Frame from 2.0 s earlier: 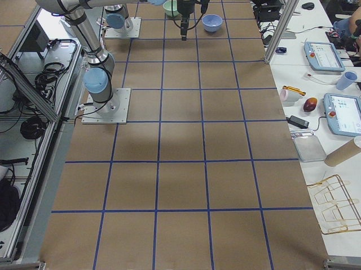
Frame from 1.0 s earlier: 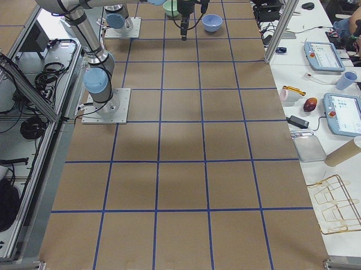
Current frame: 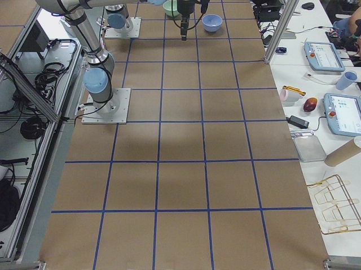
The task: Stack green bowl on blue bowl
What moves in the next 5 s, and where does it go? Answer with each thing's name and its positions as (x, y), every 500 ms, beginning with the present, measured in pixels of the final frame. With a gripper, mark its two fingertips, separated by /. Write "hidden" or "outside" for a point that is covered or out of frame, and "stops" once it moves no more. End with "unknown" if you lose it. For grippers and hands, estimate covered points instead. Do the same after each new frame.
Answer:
robot's left gripper: outside outside outside outside outside outside outside/(174, 3) (172, 1)/(171, 5) (170, 3)/(170, 7) stops

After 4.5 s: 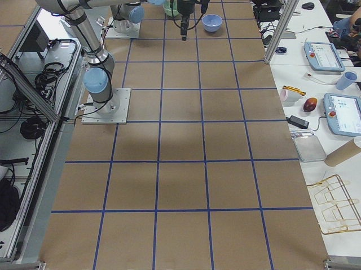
green bowl: (172, 8) (172, 8) (172, 8) (172, 8) (171, 8) (171, 8) (171, 8) (174, 7) (181, 5) (188, 3) (195, 2)
robot's left gripper: (170, 5)/(170, 9) (171, 6)/(170, 9) (171, 7)/(170, 10) (171, 9)/(170, 10) (171, 9)/(171, 10) (171, 9)/(171, 10) (171, 9)/(171, 9) (171, 8)/(171, 9) (174, 4)/(174, 4) outside (198, 1)/(198, 2)

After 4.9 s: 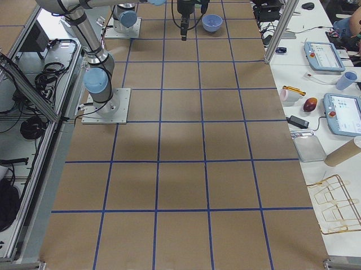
green bowl: (193, 1) (201, 4) (209, 7) (217, 10) (215, 15) (213, 19) stops
robot's left gripper: (194, 0)/(195, 0) (207, 5)/(207, 5) (212, 10)/(212, 10) (211, 12)/(212, 12) (208, 13)/(209, 13) (208, 13)/(208, 13) (207, 10)/(210, 13) (209, 5)/(212, 10) outside/(210, 4) outside outside

